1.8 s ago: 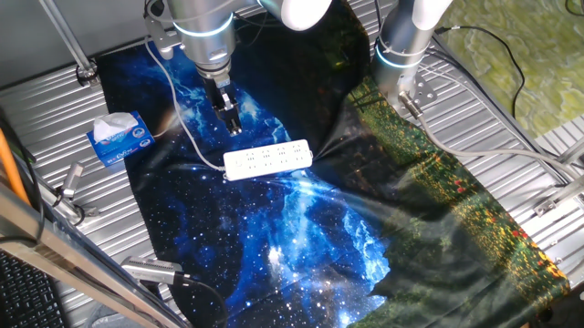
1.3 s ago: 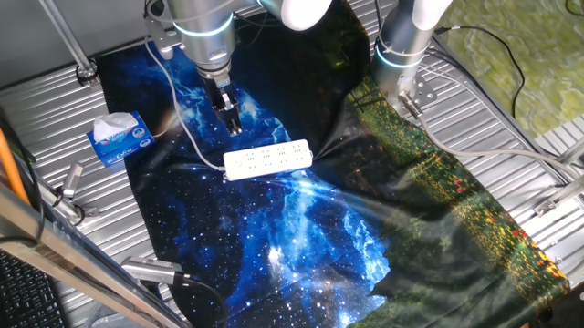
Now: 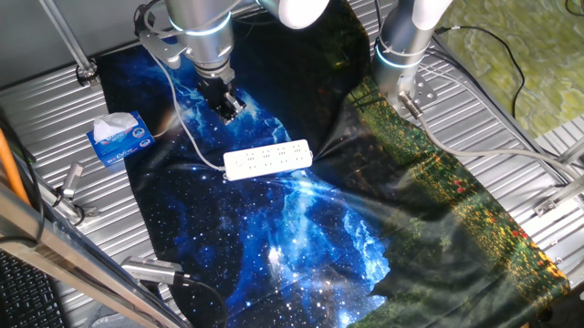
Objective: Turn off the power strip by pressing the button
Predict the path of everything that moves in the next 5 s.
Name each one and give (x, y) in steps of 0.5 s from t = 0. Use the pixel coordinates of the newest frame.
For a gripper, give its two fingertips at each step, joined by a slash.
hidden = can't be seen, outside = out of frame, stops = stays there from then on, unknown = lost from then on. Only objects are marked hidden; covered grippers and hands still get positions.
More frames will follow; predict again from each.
black two-finger gripper: (226, 124)/(234, 119) (226, 123)/(233, 119) (222, 124)/(232, 121) (219, 125)/(230, 123) (208, 130)/(235, 129) (198, 136)/(238, 137) (191, 143)/(232, 148) (195, 154)/(234, 155) (199, 160)/(235, 161) stops

